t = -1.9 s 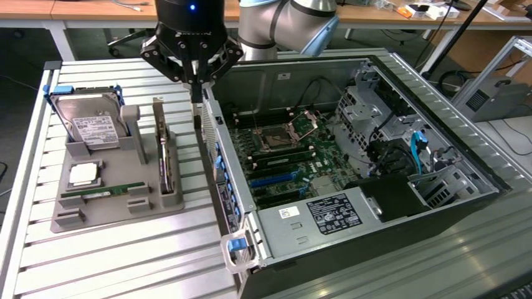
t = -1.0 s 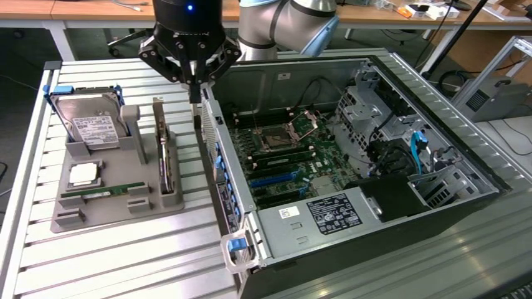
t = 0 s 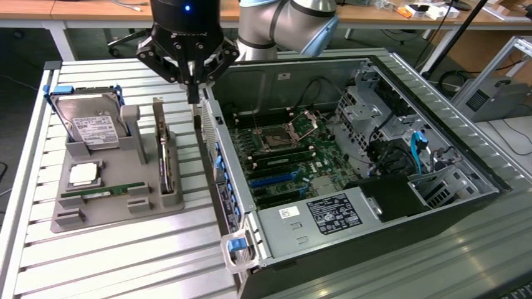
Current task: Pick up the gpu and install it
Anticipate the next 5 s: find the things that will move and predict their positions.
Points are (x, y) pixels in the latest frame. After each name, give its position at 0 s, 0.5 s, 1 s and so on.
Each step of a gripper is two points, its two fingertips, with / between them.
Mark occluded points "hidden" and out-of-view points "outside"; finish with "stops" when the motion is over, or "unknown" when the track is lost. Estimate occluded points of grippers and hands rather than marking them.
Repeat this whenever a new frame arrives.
gripper: (194, 99)/(194, 99) (192, 99)/(192, 99) (189, 100)/(189, 100) (186, 101)/(185, 101) (185, 101)/(184, 101) (184, 101)/(184, 101) (184, 102)/(184, 102) (182, 102)/(181, 102) (178, 103)/(178, 103) (175, 103)/(175, 103) (173, 104)/(172, 104)

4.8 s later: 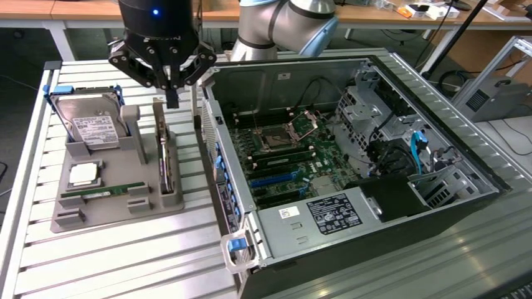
gripper: (173, 104)/(173, 104) (171, 104)/(170, 104) (168, 105)/(167, 105) (165, 106)/(165, 106) (163, 107)/(162, 107) (159, 107)/(159, 107) (155, 108)/(155, 108) (155, 108)/(154, 108) (155, 108)/(154, 108) (155, 108)/(154, 108) (162, 107)/(147, 108)

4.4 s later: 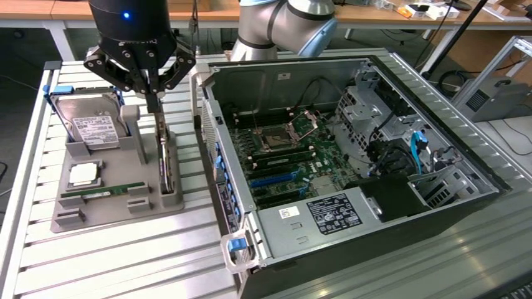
gripper: (155, 108)/(154, 108) (161, 108)/(148, 108) (168, 106)/(140, 108) (168, 107)/(140, 108) (168, 108)/(140, 110) (169, 109)/(141, 111) stops

